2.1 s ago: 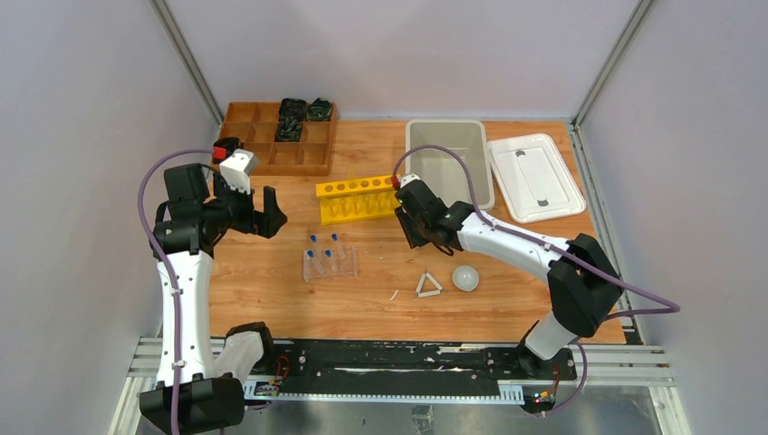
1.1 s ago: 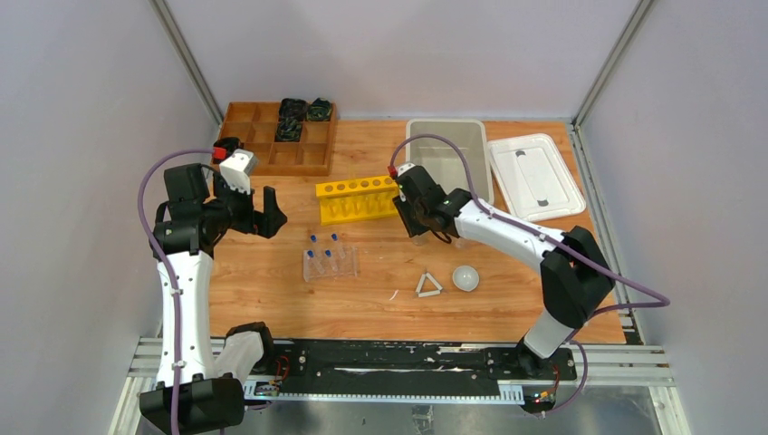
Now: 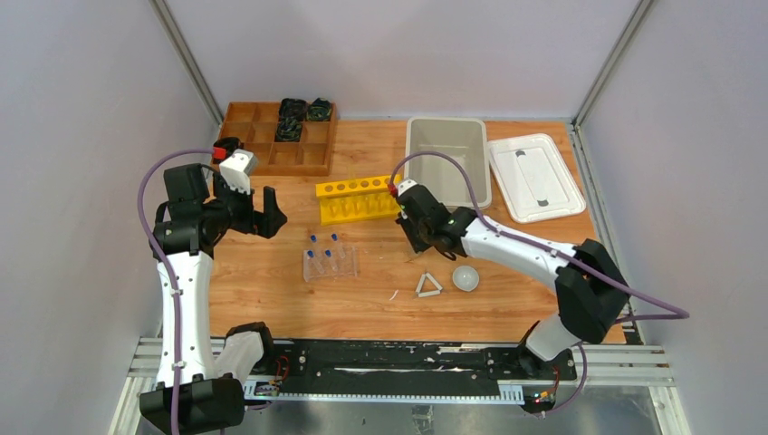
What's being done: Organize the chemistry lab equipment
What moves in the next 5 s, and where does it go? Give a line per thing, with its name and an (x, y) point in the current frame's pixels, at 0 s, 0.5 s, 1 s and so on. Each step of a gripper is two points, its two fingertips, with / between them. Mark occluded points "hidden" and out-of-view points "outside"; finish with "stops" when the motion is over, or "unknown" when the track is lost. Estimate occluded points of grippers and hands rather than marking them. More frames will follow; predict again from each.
small clear glass beaker: hidden hidden (463, 236) (463, 236) (463, 236) (463, 236) hidden hidden hidden hidden (454, 168)
robot's right gripper: (415, 238)/(415, 238) (422, 146)/(422, 146) (428, 148)/(428, 148) (428, 155)/(428, 155) (417, 146)/(429, 140) (445, 154)/(453, 152) (450, 233)/(465, 227) (448, 233)/(458, 229) (459, 239)/(462, 237) (458, 220)/(459, 220) (451, 162)/(451, 162)

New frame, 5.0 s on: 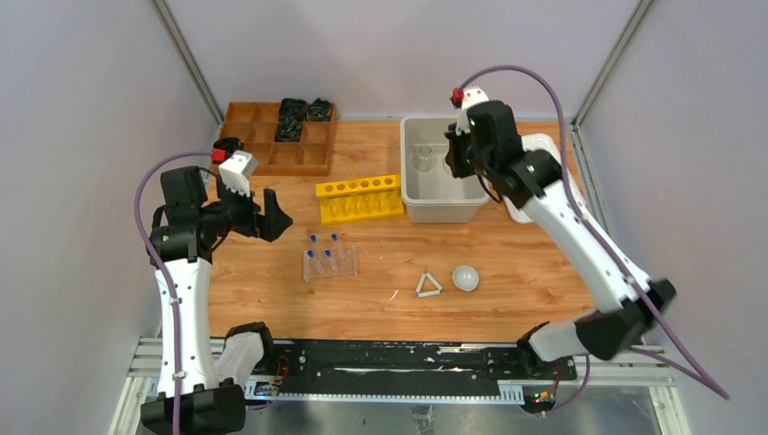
robot's left gripper: (261, 208)/(292, 219) (262, 207)/(292, 219) (266, 206)/(295, 214) (267, 201)/(295, 206) (267, 193)/(295, 198) stops
robot's right gripper: (450, 158)/(451, 158) (446, 152)/(446, 152) (444, 170)/(445, 169) (440, 152)/(452, 149) (434, 174)/(448, 170) (452, 269)/(467, 265) (449, 275)/(458, 273) (457, 275)/(457, 275) (436, 213)/(436, 213) (427, 176)/(427, 176) (421, 197)/(421, 197)

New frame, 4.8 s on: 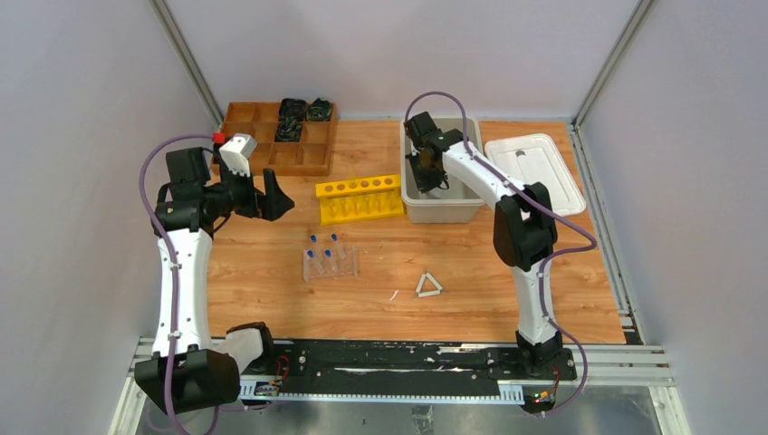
white clay triangle: (428, 286) (428, 286) (428, 286) (428, 286) (426, 286) (433, 239) (456, 150) (450, 181) (449, 191) stops
robot's right gripper: (425, 191)/(425, 191) (411, 196)/(424, 194) (424, 191)/(437, 188) (432, 288)/(443, 282) (432, 282)/(438, 279) (433, 272)/(433, 272) (467, 152)/(467, 152) (459, 182)/(459, 182) (458, 184)/(467, 183) (509, 141)/(520, 143) (501, 188)/(509, 190)

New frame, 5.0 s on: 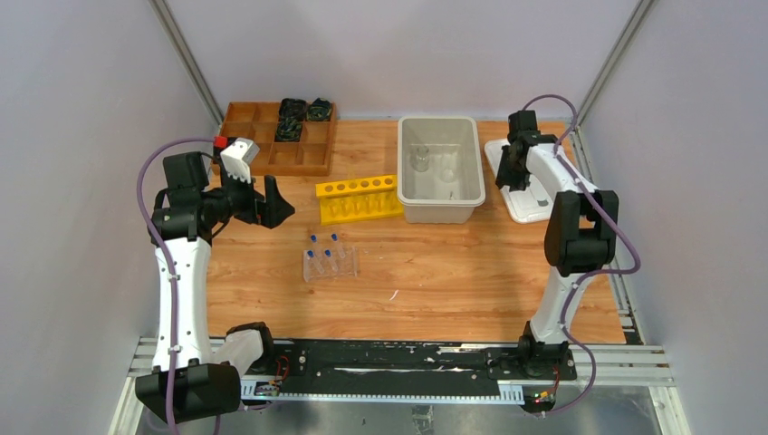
white bin lid: (535, 178) (535, 178) (537, 185) (541, 159) (511, 113) (457, 103) (424, 111) (419, 135) (429, 155) (437, 167) (437, 174)
robot's left gripper: (265, 198)/(294, 208) (264, 198)/(294, 208) (263, 196)/(293, 206) (277, 178)/(306, 195) (308, 165)/(332, 191) (334, 162)/(357, 193) (331, 171)/(354, 201) (354, 172)/(371, 207) (366, 165)/(380, 200) (368, 171)/(380, 206) (368, 179)/(380, 212)
robot's right gripper: (501, 188)/(509, 189) (498, 192)/(505, 194) (501, 191)/(501, 191) (517, 149)/(517, 149) (497, 114)/(497, 114) (454, 82)/(454, 82) (433, 94)/(433, 94) (436, 129)/(436, 129) (463, 149)/(463, 150) (477, 164)/(477, 170) (502, 148)/(510, 158)

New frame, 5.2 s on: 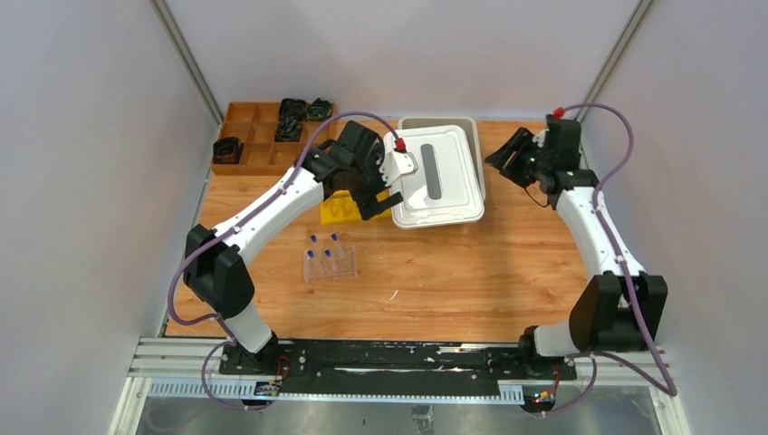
white bin lid: (434, 175) (434, 175) (438, 175) (442, 170) (443, 162) stops
robot's left gripper: (370, 178)/(383, 211) (374, 174)/(388, 205) (378, 164)/(393, 195) (376, 181)/(387, 215) (385, 187)/(396, 220) (386, 183)/(398, 216) (384, 165)/(401, 195) (385, 145)/(406, 171) (392, 147)/(413, 171) (378, 137)/(402, 159) (279, 137)/(313, 153)
robot's right gripper: (485, 160)/(498, 170) (467, 164)/(485, 169) (471, 167)/(483, 169) (476, 162)/(483, 164) (474, 155)/(482, 158) (478, 156)/(487, 159) (479, 156)/(486, 159) (480, 154)/(495, 159) (480, 137)/(492, 142) (475, 150)/(484, 153) (490, 142)/(516, 151)

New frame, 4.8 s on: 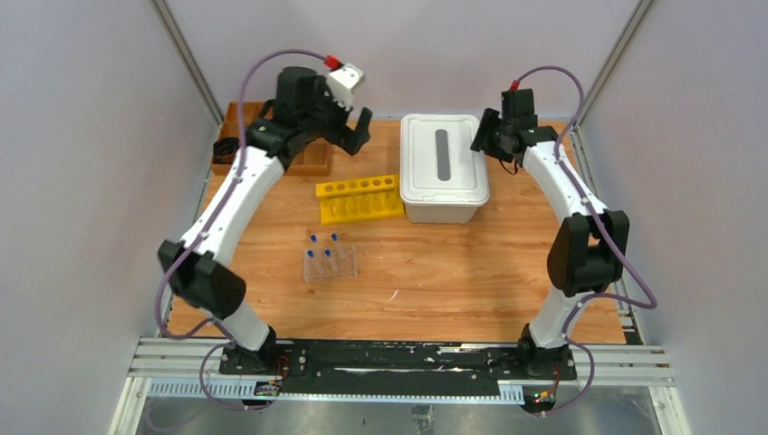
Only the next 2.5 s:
robot's left gripper: (340, 114)/(369, 136) (264, 195)/(297, 207) (270, 220)/(301, 228) (272, 205)/(304, 210) (272, 216)/(304, 221) (270, 208)/(302, 213)
robot's right gripper: (473, 146)/(492, 153) (512, 191)/(540, 201) (525, 225)/(557, 237) (524, 222)/(556, 231) (512, 229)/(545, 233) (512, 220)/(546, 224)

